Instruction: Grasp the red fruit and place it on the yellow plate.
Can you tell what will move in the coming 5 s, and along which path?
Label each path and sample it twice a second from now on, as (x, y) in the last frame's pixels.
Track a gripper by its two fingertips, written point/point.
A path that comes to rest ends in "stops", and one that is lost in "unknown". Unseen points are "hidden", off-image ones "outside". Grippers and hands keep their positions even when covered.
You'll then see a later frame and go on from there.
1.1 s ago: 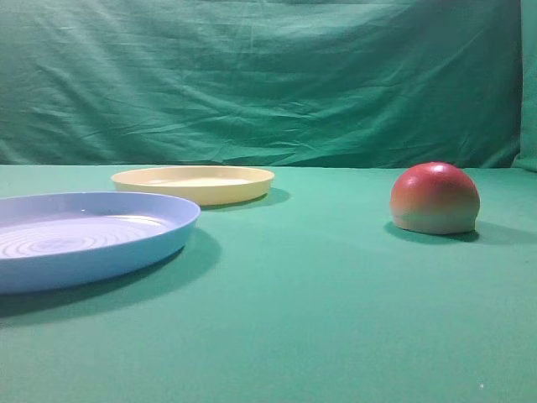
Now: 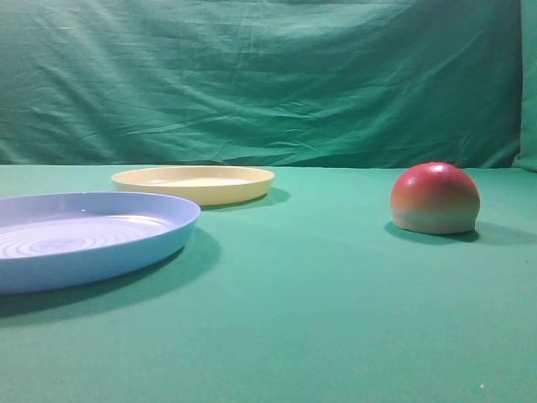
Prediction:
red fruit: (435, 199) (435, 199) (435, 199) (435, 199) (435, 199) (435, 199) (435, 199) (439, 198) (340, 104) (204, 105) (198, 165)
black robot gripper: outside outside outside outside outside outside (393, 146)/(461, 139) (405, 208)/(465, 193) (318, 123)/(355, 117) (185, 117)/(220, 111) (160, 149)/(224, 139)

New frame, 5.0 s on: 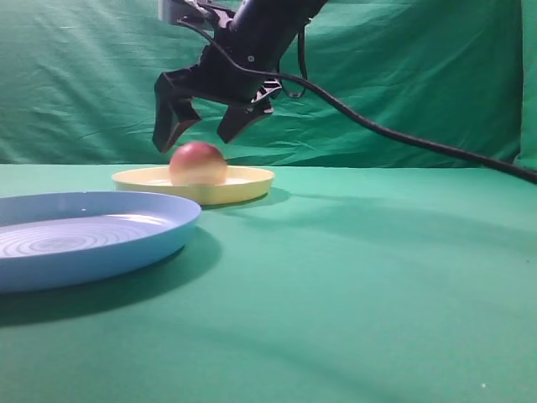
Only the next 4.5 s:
black robot gripper: (160, 149)/(224, 139) (177, 40)/(222, 39) outside outside outside outside outside outside outside outside

